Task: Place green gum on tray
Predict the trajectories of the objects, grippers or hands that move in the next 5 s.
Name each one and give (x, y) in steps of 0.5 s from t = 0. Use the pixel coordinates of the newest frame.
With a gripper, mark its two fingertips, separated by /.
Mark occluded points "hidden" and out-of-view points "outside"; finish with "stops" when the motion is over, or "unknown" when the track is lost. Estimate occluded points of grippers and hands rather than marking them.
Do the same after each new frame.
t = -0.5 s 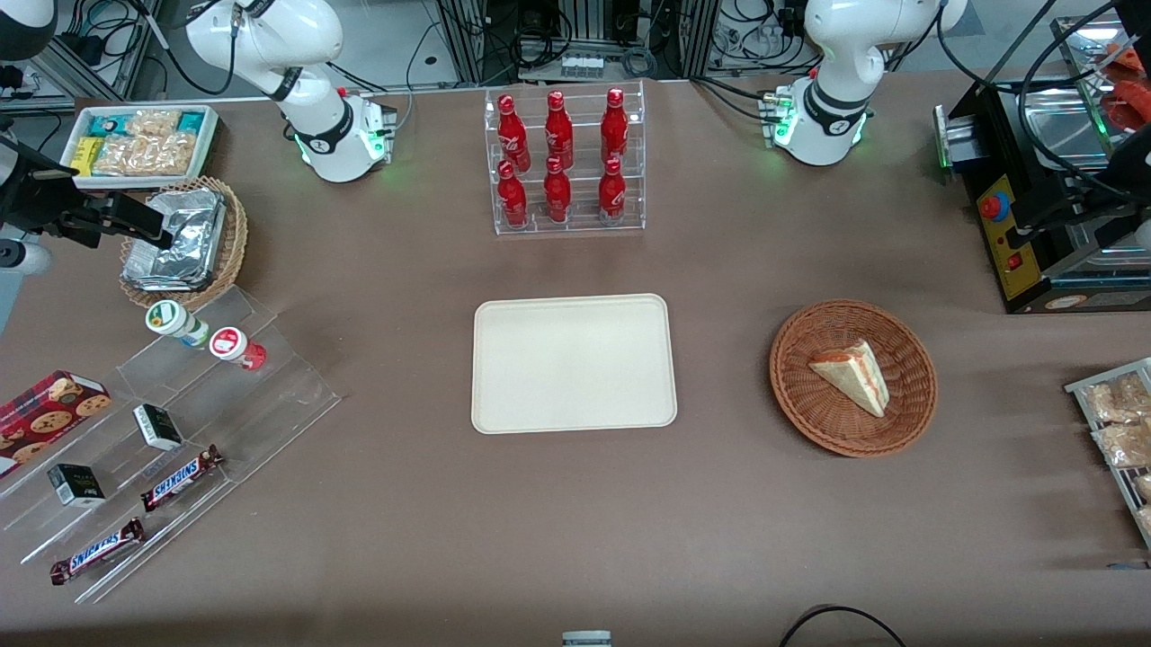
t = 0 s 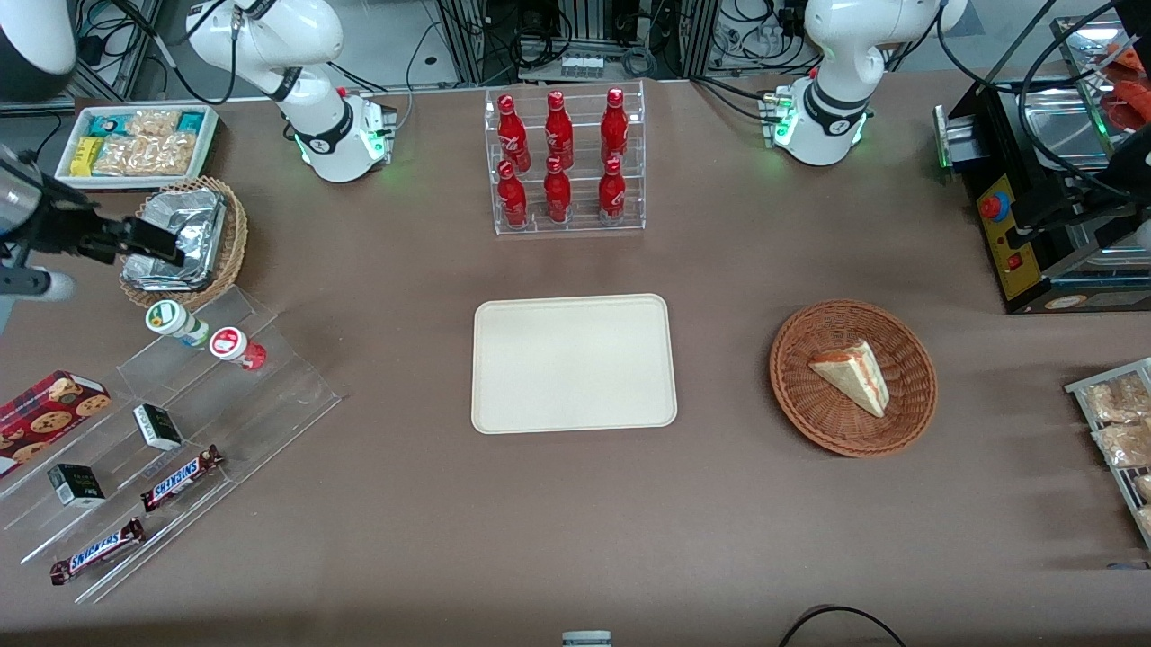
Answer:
green-lidded white gum bottle: (176, 322) (176, 322) (176, 322) (176, 322) (176, 322) (176, 322) (176, 322) (192, 319) (214, 315) (343, 323) (474, 332)
gripper: (115, 257)/(179, 260) (120, 298)/(179, 290) (111, 330)/(168, 308) (125, 336)/(180, 312) (130, 330)/(183, 308) (140, 330)/(190, 309) (153, 329)/(186, 315) (120, 322)/(155, 304) (161, 320)/(198, 303) (316, 321)/(352, 311) (454, 330)/(488, 326)

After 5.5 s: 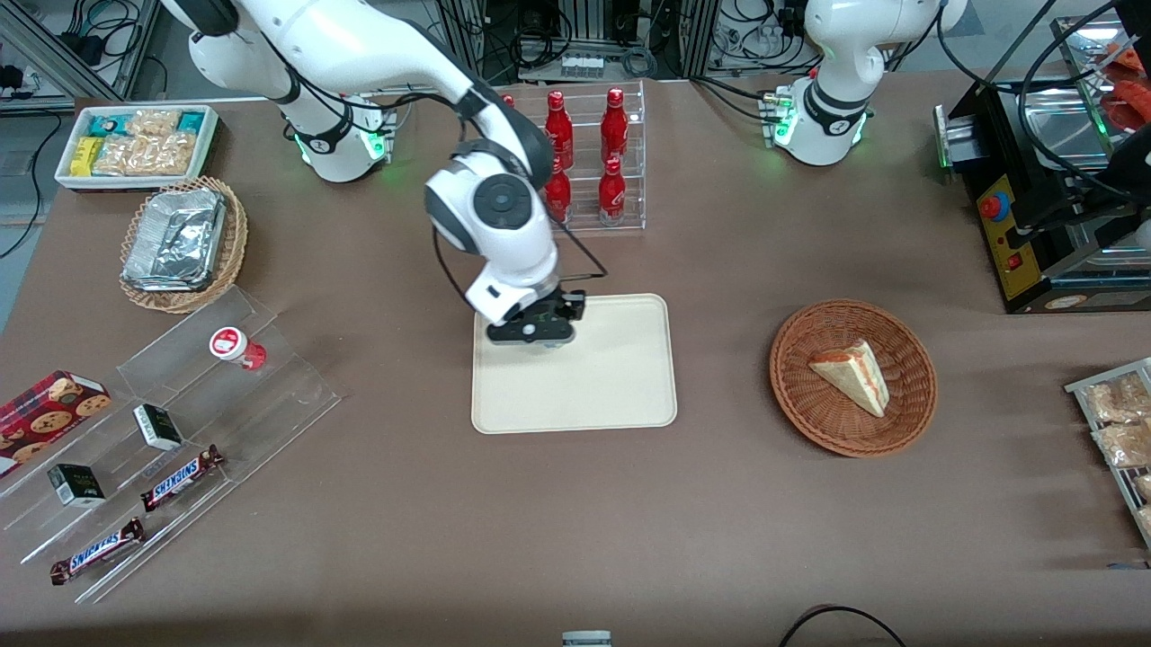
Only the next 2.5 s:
green-lidded white gum bottle: (549, 332) (565, 337) stops
gripper: (532, 329)/(564, 329) (549, 335)/(578, 334) (556, 344)/(586, 343) (549, 348)/(589, 348) (508, 350)/(560, 352) (351, 300)/(409, 296)

